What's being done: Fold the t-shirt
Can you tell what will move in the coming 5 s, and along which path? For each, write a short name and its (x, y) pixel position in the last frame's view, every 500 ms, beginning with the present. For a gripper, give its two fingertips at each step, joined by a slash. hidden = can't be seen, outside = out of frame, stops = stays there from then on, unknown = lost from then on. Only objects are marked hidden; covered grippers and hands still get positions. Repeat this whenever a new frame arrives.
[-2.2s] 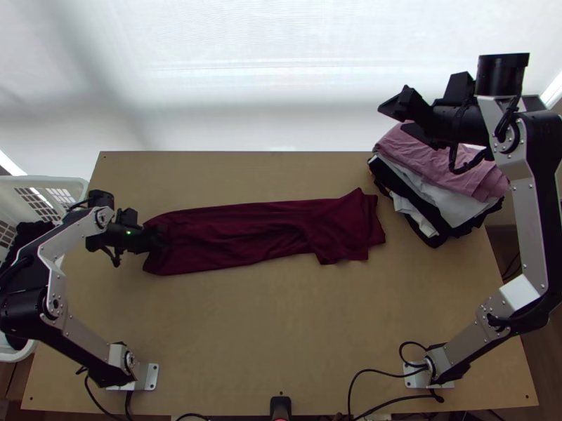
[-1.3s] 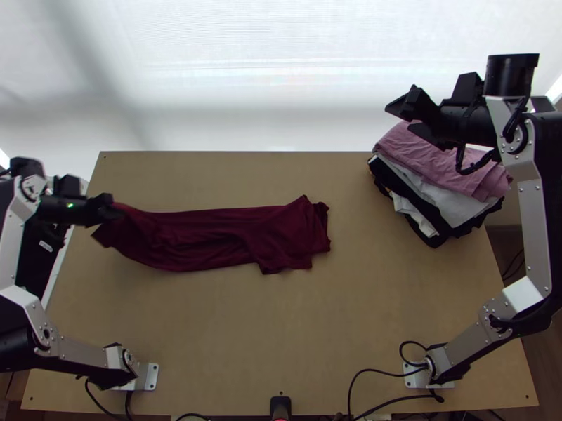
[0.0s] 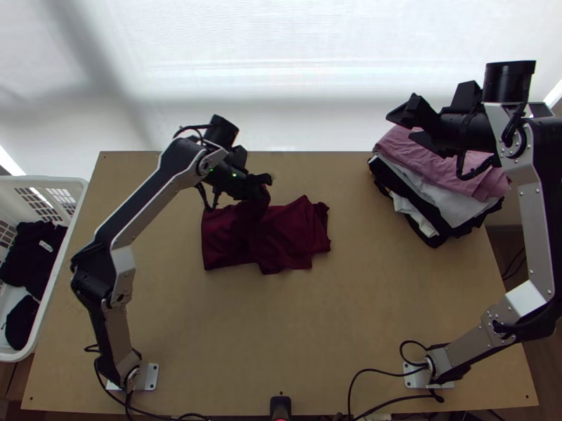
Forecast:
maroon t-shirt: (265, 233) (270, 235) (270, 236) (270, 236) (270, 236) (270, 236) (270, 236) (270, 236) (269, 236) (265, 236) (283, 203)
robot's left gripper: (269, 199)/(269, 199) (303, 204)/(303, 204) (291, 171)/(291, 171) (253, 148)/(253, 148) (239, 141)/(239, 141) (233, 139)/(233, 139) (231, 138)/(231, 138) (228, 138)/(228, 138) (225, 138)/(225, 138) (218, 134)/(218, 134) (215, 133)/(215, 133)
robot's right gripper: (397, 123)/(397, 123) (390, 127)/(390, 127) (349, 180)/(349, 180) (322, 212)/(322, 212) (314, 226)/(314, 226) (324, 218)/(324, 218) (320, 219)/(320, 219) (317, 225)/(317, 225) (297, 230)/(297, 230) (292, 229)/(292, 229) (291, 180)/(291, 180)

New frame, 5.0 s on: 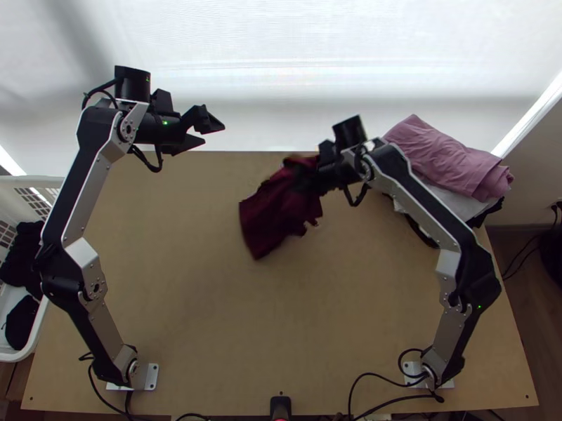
maroon t-shirt: (283, 203) (342, 105) (393, 93) (427, 93) (434, 110) (440, 127) (444, 142) (446, 155) stops
robot's left gripper: (215, 133)/(215, 133) (205, 128)/(205, 128) (198, 128)/(198, 128) (199, 128)/(199, 128) (199, 128)/(199, 128) (200, 128)/(200, 128) (199, 128)/(199, 128) (199, 127)/(199, 127) (198, 127)/(198, 127) (195, 125)/(195, 125) (194, 124)/(194, 124)
robot's right gripper: (291, 180)/(291, 180) (346, 84)/(346, 84) (415, 52)/(415, 52) (437, 60)/(437, 60) (447, 89)/(447, 89) (472, 111)/(472, 111) (488, 139)/(488, 139) (540, 147)/(540, 147) (469, 121)/(469, 121) (466, 115)/(466, 115) (496, 122)/(496, 122)

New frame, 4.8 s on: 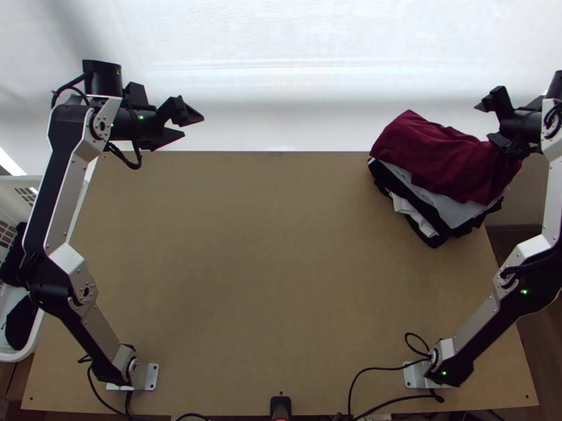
robot's left gripper: (195, 125)/(195, 125) (194, 122)/(194, 122) (193, 122)/(193, 122) (189, 121)/(189, 121) (188, 121)/(188, 121) (184, 118)/(184, 118) (115, 76)/(115, 76) outside outside (87, 212)/(87, 212) (117, 245)/(117, 245)
robot's right gripper: (484, 118)/(484, 118) (530, 142)/(530, 142) (551, 84)/(551, 84) (472, 125)/(472, 125) (480, 148)/(480, 148) (492, 142)/(492, 142) (560, 73)/(560, 73) outside (561, 160)/(561, 160) (475, 211)/(475, 211) (446, 243)/(446, 243)

